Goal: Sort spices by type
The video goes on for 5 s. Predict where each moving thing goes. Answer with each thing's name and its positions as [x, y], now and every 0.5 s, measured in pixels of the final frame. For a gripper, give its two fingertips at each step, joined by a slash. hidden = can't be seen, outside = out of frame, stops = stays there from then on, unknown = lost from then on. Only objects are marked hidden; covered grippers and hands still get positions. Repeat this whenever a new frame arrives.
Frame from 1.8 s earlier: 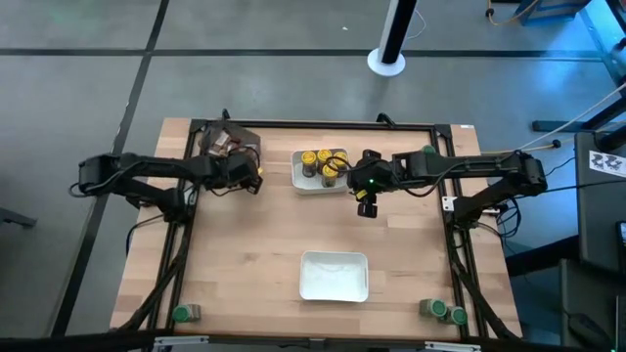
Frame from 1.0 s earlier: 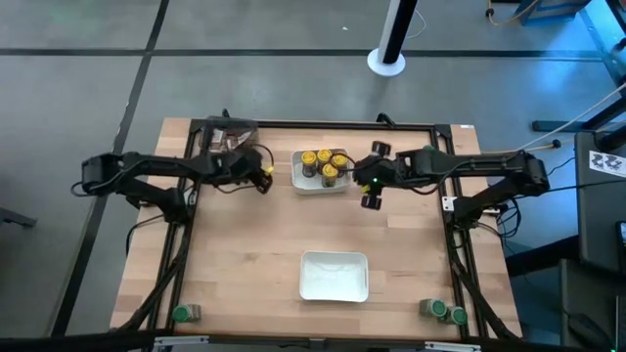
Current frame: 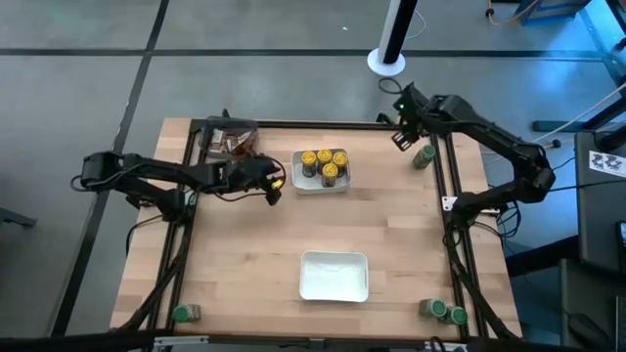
green-lidded spice jar: [424, 156] [424, 156] [424, 156] [424, 156] [424, 156] [423, 156] [418, 156] [413, 155] [395, 163] [366, 194] [348, 239]
robot's right gripper: [411, 131]/[420, 124] [419, 140]/[437, 131] [417, 150]/[436, 142] [420, 155]/[439, 148] [414, 158]/[433, 152] [412, 163]/[430, 158] [414, 162]/[424, 158] [408, 166]/[419, 161] [383, 173]/[391, 165] [362, 202]/[366, 189] [351, 245]/[352, 231]

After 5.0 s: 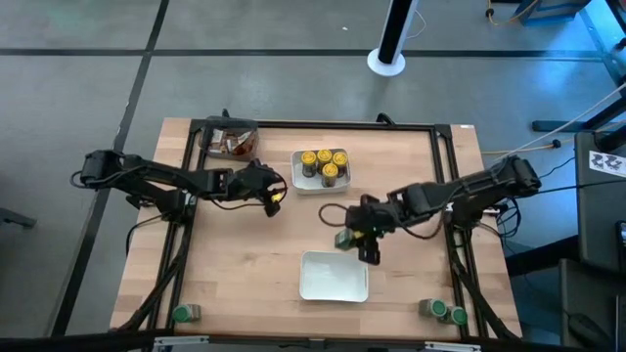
green-lidded spice jar: [348, 239] [343, 266] hidden hidden hidden hidden hidden [353, 260] stops
robot's left gripper: [284, 180]/[287, 187] [285, 191]/[288, 199] stops
robot's right gripper: [351, 245]/[352, 231] [344, 271]/[345, 256] [352, 272]/[354, 258] [352, 271]/[353, 257] [351, 271]/[352, 255] [354, 277]/[355, 255] [369, 271]/[372, 248] [392, 278]/[398, 256] [418, 280]/[429, 260] [426, 293]/[437, 273] [431, 308]/[440, 287]

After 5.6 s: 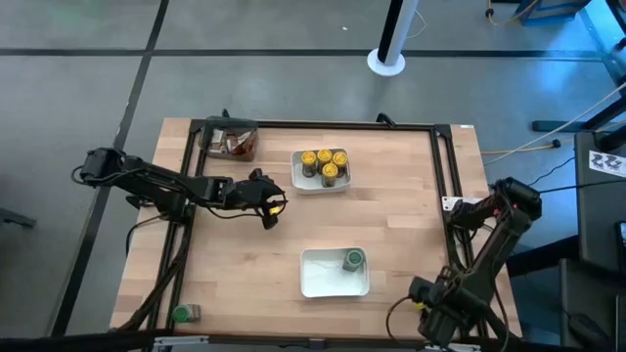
green-lidded spice jar: hidden hidden hidden hidden hidden hidden [358, 280] [323, 267] [315, 263] hidden hidden
robot's right gripper: [430, 317]/[439, 296] [430, 316]/[438, 294] [430, 317]/[436, 296] [431, 314]/[435, 297] [424, 312]/[429, 298] [399, 304]/[403, 289] [362, 288]/[365, 272] [330, 273]/[330, 257] [321, 269]/[320, 254] [336, 265]/[335, 250] [340, 267]/[338, 252]

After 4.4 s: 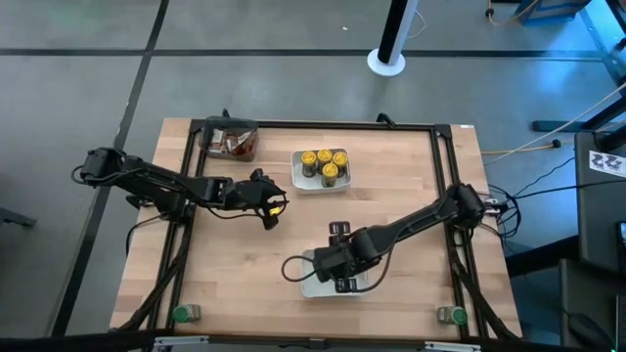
robot's left gripper: [286, 193]/[289, 201] [286, 193]/[289, 201] [286, 193]/[289, 201] [286, 193]/[289, 201] [286, 193]/[289, 201] [286, 193]/[289, 201] [288, 192]/[290, 200] [297, 195]/[299, 212] [262, 237]/[257, 257] [220, 283]/[219, 303] [189, 301]/[192, 321]
robot's right gripper: [333, 265]/[332, 251] [339, 267]/[338, 252] [342, 269]/[341, 255] [342, 270]/[340, 254] [342, 272]/[340, 255] [341, 261]/[341, 243] [364, 231]/[366, 213] [388, 229]/[395, 215] [378, 217]/[387, 205] [375, 212]/[386, 201] [365, 226]/[375, 214]

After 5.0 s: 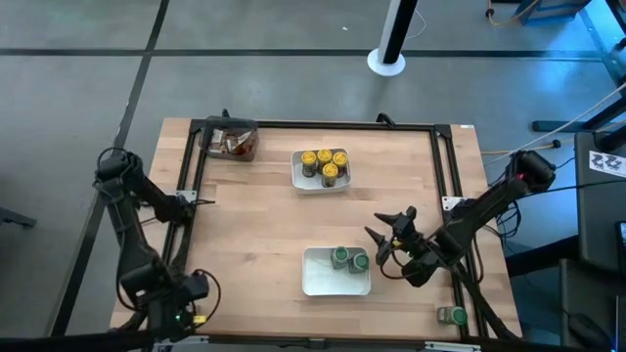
green-lidded spice jar: [187, 313] hidden hidden hidden [201, 308] [237, 290] [274, 272] [303, 268] hidden hidden hidden
robot's left gripper: [189, 301]/[192, 321] [183, 305]/[186, 325] [184, 305]/[187, 325] [183, 309]/[185, 323] [197, 302]/[199, 316] [236, 278]/[236, 293] [266, 264]/[267, 277] [295, 258]/[296, 272] [309, 249]/[310, 262] [314, 249]/[314, 262] [316, 250]/[316, 263]
robot's right gripper: [365, 226]/[375, 214] [359, 239]/[367, 227] stops

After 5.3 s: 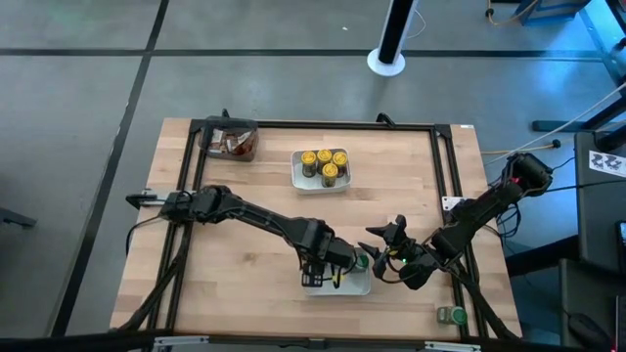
robot's left gripper: [317, 250]/[316, 263] [316, 249]/[316, 268] [309, 238]/[308, 260] [265, 251]/[267, 273] [267, 275]/[268, 296] [282, 270]/[282, 292] [286, 266]/[285, 287] stops
robot's right gripper: [359, 243]/[366, 230] [359, 243]/[366, 230] [359, 243]/[366, 230] [357, 247]/[363, 233] [363, 279]/[362, 260] [361, 316]/[357, 295] [400, 302]/[404, 289] [436, 310]/[446, 286] [447, 323]/[453, 298] [454, 327]/[458, 302] [454, 323]/[459, 299]

